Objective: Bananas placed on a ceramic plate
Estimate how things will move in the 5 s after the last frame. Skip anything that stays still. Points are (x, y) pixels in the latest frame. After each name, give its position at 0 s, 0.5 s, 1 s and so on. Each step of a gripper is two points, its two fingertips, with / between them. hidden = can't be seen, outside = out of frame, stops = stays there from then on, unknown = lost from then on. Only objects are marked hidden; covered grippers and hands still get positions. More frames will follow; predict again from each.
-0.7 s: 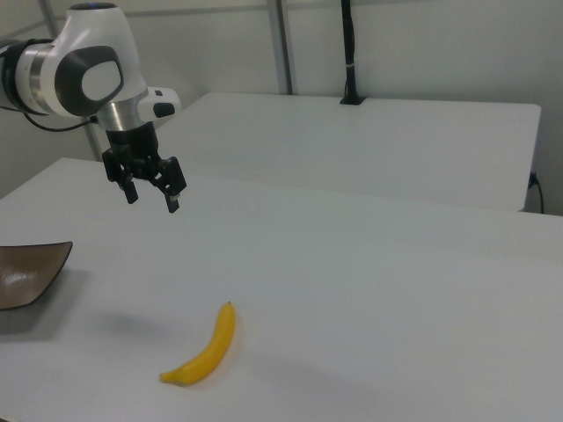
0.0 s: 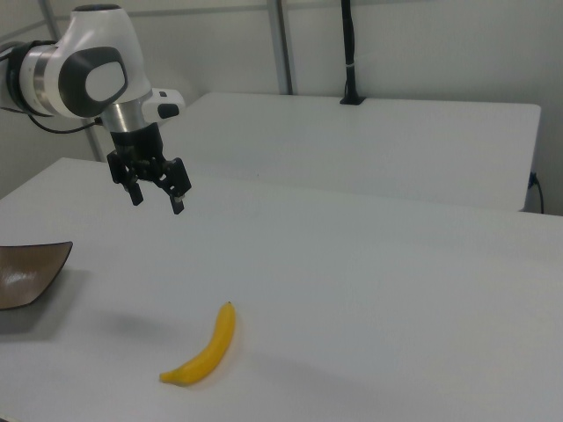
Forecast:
yellow banana: (209, 353) (209, 353) (209, 353) (209, 353) (209, 353) (210, 356) (209, 348) (206, 313) (182, 275) (125, 243) (77, 261)
gripper: (179, 212)/(141, 205) (182, 214)/(145, 206) (191, 230)/(154, 226) (214, 272)/(172, 271) (234, 309)/(190, 309) (238, 339)/(198, 339) (228, 352)/(215, 352) (235, 322)/(222, 322) (206, 272)/(193, 270) (139, 240)/(127, 237) (61, 243)/(50, 240)

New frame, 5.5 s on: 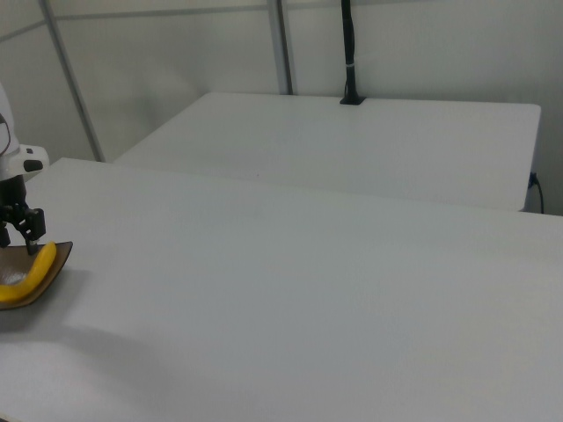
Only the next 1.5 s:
gripper: (32, 253)/(7, 247) (51, 239)/(16, 230) (107, 235)/(74, 230) (167, 229)/(130, 224)

